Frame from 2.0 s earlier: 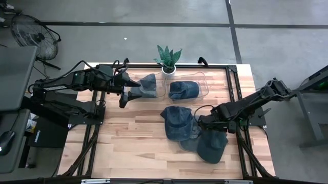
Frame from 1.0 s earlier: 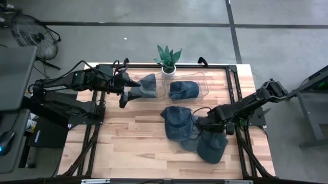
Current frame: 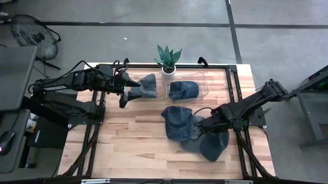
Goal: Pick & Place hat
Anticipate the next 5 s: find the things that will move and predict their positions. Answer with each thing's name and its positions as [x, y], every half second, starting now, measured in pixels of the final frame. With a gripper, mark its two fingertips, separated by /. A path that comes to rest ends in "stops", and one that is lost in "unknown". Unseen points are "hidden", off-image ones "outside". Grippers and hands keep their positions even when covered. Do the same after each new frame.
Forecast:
dark teal baseball cap: [214, 142] [212, 134] [207, 116] [202, 99] [196, 83] [190, 78] [187, 79] [185, 82] stops
robot's right gripper: [219, 131]/[219, 131] [216, 124]/[216, 124] [211, 111]/[211, 111] [206, 98]/[206, 98] [203, 78]/[203, 78] [191, 73]/[191, 73] [184, 76]/[184, 76] [185, 80]/[185, 80] [180, 85]/[180, 85] [184, 90]/[184, 90] [184, 91]/[183, 90]

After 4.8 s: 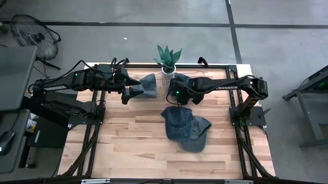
robot's right gripper: [184, 90]/[184, 90] [183, 92]/[182, 89] [181, 96]/[182, 88] [176, 96]/[178, 88] [181, 87]/[185, 83] [191, 81]/[191, 81] [194, 84]/[194, 84] [188, 83]/[188, 83] [183, 85]/[183, 85] [185, 88]/[185, 88] [185, 83]/[185, 83]

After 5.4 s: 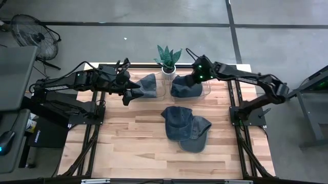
robot's left gripper: [140, 87]/[143, 94] [144, 89]/[147, 97] [151, 100]/[155, 106] [157, 103]/[160, 109] [160, 113]/[166, 116] [160, 110]/[166, 117] [159, 111]/[164, 118] [160, 112]/[164, 119] [162, 111]/[166, 118] [165, 115]/[169, 121] [166, 122]/[166, 122]
robot's right gripper: [186, 81]/[186, 81] [193, 93]/[193, 93] [201, 108]/[201, 108] [207, 120]/[210, 117] [207, 119]/[210, 114] [207, 115]/[210, 110] [207, 114]/[210, 108] stops

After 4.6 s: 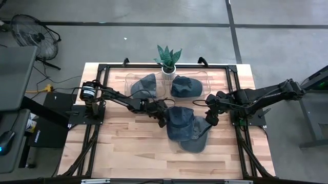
blue denim baseball cap: [179, 123] [179, 125] [182, 121] [184, 116] [185, 110] [187, 107] [188, 105] [188, 105] [187, 103] [187, 99] [190, 94]
robot's left gripper: [166, 116]/[168, 120] [166, 122]/[166, 122] [171, 116]/[171, 116] [178, 108]/[178, 108] [179, 107]/[179, 107] [181, 105]/[181, 105] [183, 104]/[183, 104] [183, 103]/[183, 103] [183, 103]/[183, 104] [182, 103]/[183, 111] [165, 91]/[168, 101]
robot's right gripper: [206, 113]/[208, 108] [206, 113]/[208, 108] [205, 114]/[208, 108] [195, 111]/[197, 106] [191, 107]/[192, 101] [191, 103]/[190, 97] [189, 105]/[187, 99] [188, 106]/[187, 102] [187, 104]/[187, 104] [187, 102]/[187, 102] [190, 96]/[190, 96]

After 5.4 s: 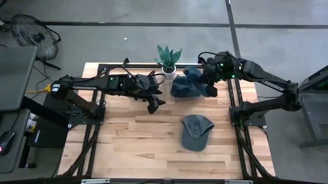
blue denim baseball cap: [197, 81] [194, 79] [190, 77] [188, 79] [187, 82] stops
robot's left gripper: [162, 93]/[165, 102] [161, 94]/[165, 102] [161, 96]/[165, 104] [161, 98]/[164, 106] [161, 98]/[164, 107] [161, 98]/[164, 107] [161, 98]/[163, 107] [161, 99]/[163, 107] [158, 99]/[161, 107] [162, 109]/[164, 117] [170, 125]/[172, 130]
robot's right gripper: [196, 81]/[196, 81] [193, 77]/[193, 77] [188, 78]/[188, 78] [187, 84]/[187, 84] [189, 92]/[189, 92] [187, 94]/[187, 94] [187, 93]/[187, 91] [183, 94]/[183, 88] [190, 100]/[191, 94] [200, 106]/[203, 102] [202, 115]/[205, 111]

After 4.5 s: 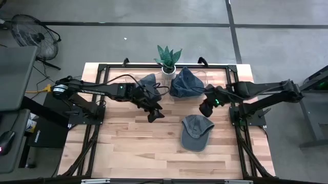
gray baseball cap: [196, 132] [196, 132] [196, 132] [196, 132] [196, 132] [196, 132] [194, 132] [195, 133] [188, 125] [179, 113] [174, 104]
robot's left gripper: [162, 109]/[164, 117] [170, 125]/[172, 130] [175, 130]/[180, 132] [181, 130]/[187, 133] [178, 133]/[185, 136] [180, 134]/[184, 136] [182, 136]/[185, 138] [182, 138]/[182, 138] [171, 126]/[171, 126] [158, 117]/[159, 118] [153, 106]/[153, 106]
robot's right gripper: [200, 106]/[203, 102] [202, 115]/[205, 111] [209, 115]/[212, 111] [209, 115]/[212, 110] [209, 116]/[212, 110] [208, 116]/[210, 111] [208, 116]/[210, 111] [207, 117]/[209, 112] [202, 121]/[202, 115] [194, 109]/[195, 103] [191, 97]/[192, 90]

